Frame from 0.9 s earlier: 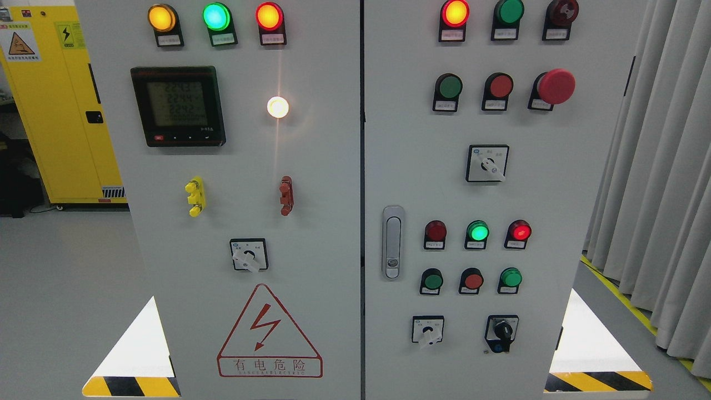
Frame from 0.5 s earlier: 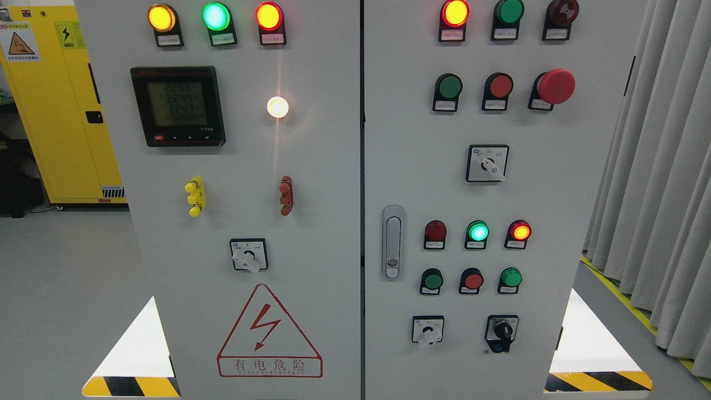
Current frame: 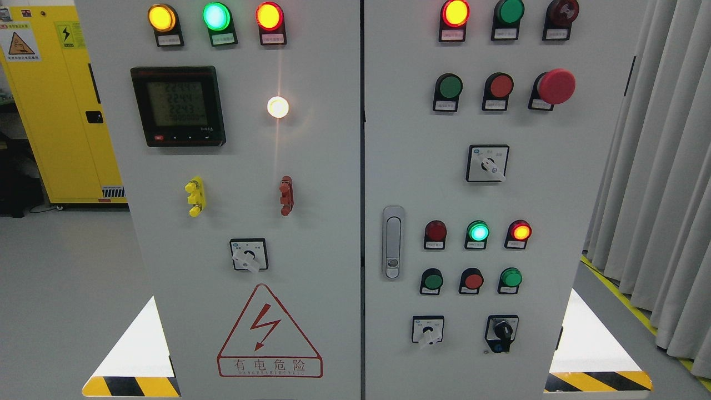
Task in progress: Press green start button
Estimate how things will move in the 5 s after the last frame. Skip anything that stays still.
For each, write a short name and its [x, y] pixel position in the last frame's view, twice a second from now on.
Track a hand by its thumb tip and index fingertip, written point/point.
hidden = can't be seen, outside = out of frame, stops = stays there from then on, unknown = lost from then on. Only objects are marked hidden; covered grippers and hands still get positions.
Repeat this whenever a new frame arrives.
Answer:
robot's right hand: outside outside outside outside outside outside outside outside [429, 378] [430, 358] [435, 351]

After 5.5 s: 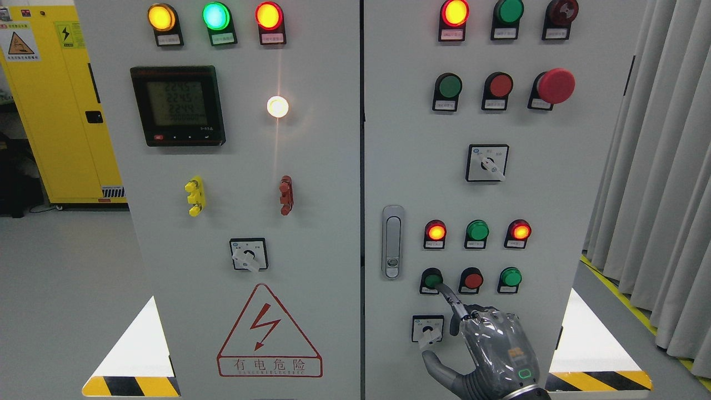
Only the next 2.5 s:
robot hand: [427, 353]/[439, 287] [426, 352]/[439, 285] [425, 351]/[439, 283] [410, 369]/[425, 294] [421, 387]/[439, 310] [434, 392]/[450, 314]

